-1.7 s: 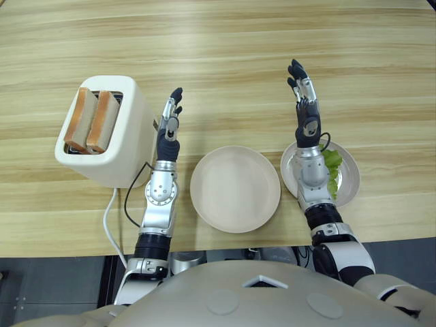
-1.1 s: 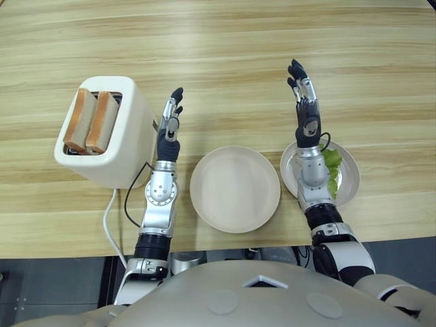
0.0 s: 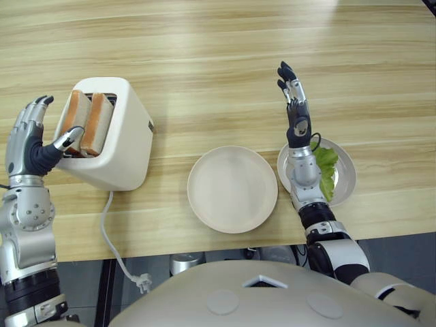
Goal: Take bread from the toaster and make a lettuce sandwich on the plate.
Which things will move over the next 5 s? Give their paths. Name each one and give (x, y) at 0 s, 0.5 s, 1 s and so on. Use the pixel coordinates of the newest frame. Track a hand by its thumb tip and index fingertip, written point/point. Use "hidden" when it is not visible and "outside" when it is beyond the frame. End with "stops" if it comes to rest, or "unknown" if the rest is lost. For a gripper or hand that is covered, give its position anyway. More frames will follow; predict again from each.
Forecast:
white bread slice: (78, 125) (71, 110) (63, 96) (94, 51) (208, 138) (236, 174) (239, 190) (234, 191) stops
hand on the left: (82, 129)/(53, 97) (70, 115)/(46, 90) (58, 102)/(40, 82) (79, 55)/(55, 28) (198, 133)/(190, 114) (228, 163)/(230, 144) (232, 173)/(241, 152) (214, 167)/(214, 137) (224, 184)/(224, 157) (227, 188)/(227, 162) (227, 188)/(227, 163)
hand on the right: (302, 123)/(282, 61) (301, 124)/(283, 63) (301, 125)/(283, 64) (331, 119)/(320, 46) (379, 126)/(384, 67) (379, 133)/(390, 86) (367, 138)/(381, 100) (348, 152)/(362, 112) (316, 181)/(317, 141) (317, 187)/(318, 146) (321, 177)/(323, 137)

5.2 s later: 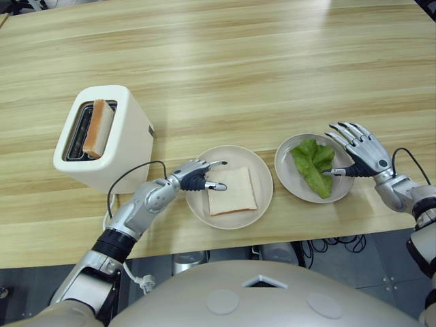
green lettuce leaf: (313, 166) (314, 166) (314, 166) (314, 166) (312, 166) (302, 175) stops
hand on the left: (227, 188)/(228, 163) (229, 187)/(230, 162) (229, 187)/(230, 162) (229, 187)/(230, 162) (232, 175)/(233, 146) (232, 171)/(234, 140) (234, 172)/(235, 141) (234, 174)/(236, 144) stops
hand on the right: (322, 172)/(325, 133) (325, 163)/(326, 142) (328, 161)/(326, 143) (331, 158)/(325, 143) (331, 158)/(324, 143) (322, 168)/(318, 132) (320, 165)/(316, 127) (318, 164)/(316, 126) (320, 161)/(320, 126) (320, 160)/(316, 140) (316, 164)/(311, 150)

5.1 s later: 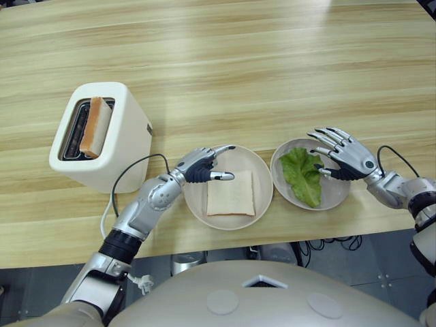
green lettuce leaf: (302, 175) (302, 175) (302, 175) (303, 175) (304, 173) (291, 170) (266, 167) (249, 168) (242, 177) (236, 186) (234, 187)
hand on the left: (234, 176)/(236, 147) (234, 176)/(236, 147) (233, 179)/(234, 150) (233, 179)/(234, 150) (233, 179)/(234, 151) (226, 169)/(226, 134) (208, 142)/(204, 93) (183, 122)/(174, 65) (149, 111)/(131, 56) (115, 99)/(88, 47) (107, 106)/(72, 60)
hand on the right: (315, 166)/(310, 151) (313, 165)/(309, 151) (315, 169)/(310, 155) (315, 171)/(310, 159) (318, 169)/(313, 161) (308, 165)/(302, 156) (286, 163)/(279, 154) (269, 167)/(258, 154) (261, 182)/(242, 159) (254, 197)/(227, 164) (258, 192)/(231, 156)

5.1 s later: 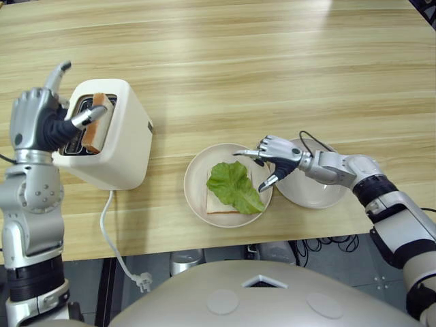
white bread slice: (99, 125) (99, 125) (95, 124) (87, 115) (99, 89) (138, 76) (219, 145) (235, 180) (235, 185) stops
green lettuce leaf: (234, 187) (234, 187) (234, 187) (234, 187) (235, 187) (236, 187) (236, 188) (238, 190) (237, 195) (235, 198) (232, 197)
hand on the left: (106, 108)/(70, 63) (120, 134)/(88, 105) (114, 131)/(82, 105) (93, 113)/(72, 95) (93, 81)/(80, 66) (129, 67)/(119, 51) (216, 126)/(214, 114) (235, 159)/(236, 149) (237, 166)/(236, 157) (235, 162)/(233, 149) (228, 142)/(223, 118)
hand on the right: (259, 190)/(233, 154) (266, 172)/(244, 129) (265, 174)/(243, 130) (264, 175)/(242, 130) (266, 169)/(247, 120) (277, 165)/(258, 109) (303, 194)/(267, 125) (282, 228)/(233, 177) (269, 232)/(227, 188) (259, 231)/(223, 193) (255, 226)/(221, 186)

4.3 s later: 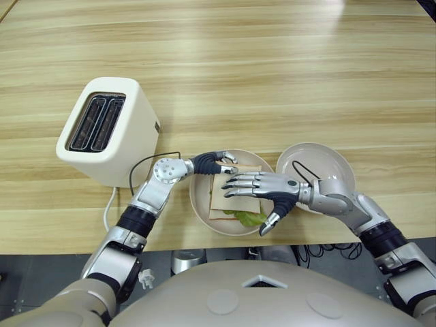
white bread slice: (232, 197) (228, 195) (225, 194) (223, 193) (223, 193) (223, 193) (223, 193) (225, 166) (221, 134) (222, 122) (223, 119)
white bread slice: (236, 188) (234, 186) (232, 185) (231, 184) (231, 184) (231, 184) (231, 184) (234, 157) (227, 123) (229, 110) (230, 105)
green lettuce leaf: (237, 198) (233, 197) (229, 196) (227, 196) (227, 196) (227, 196) (227, 196) (228, 168) (225, 135) (226, 122) (228, 117)
large beige plate: (234, 192) (233, 192) (231, 193) (230, 193) (230, 193) (230, 193) (230, 193) (231, 164) (225, 131) (226, 117) (227, 112)
hand on the left: (238, 170)/(236, 161) (231, 150)/(227, 131) (224, 129)/(218, 100) (206, 118)/(202, 92) (187, 161)/(192, 152) (193, 225)/(200, 219) (198, 253)/(204, 247) (205, 215)/(209, 211) (220, 179)/(222, 175) (220, 151)/(223, 118) (197, 123)/(203, 71)
hand on the right: (261, 234)/(224, 196) (257, 228)/(222, 189) (253, 223)/(219, 182) (258, 208)/(225, 160) (280, 185)/(260, 156) (282, 217)/(277, 216) (274, 243)/(269, 241) (256, 221)/(251, 219) (248, 175)/(244, 172) (281, 142)/(254, 117) (326, 119)/(282, 69)

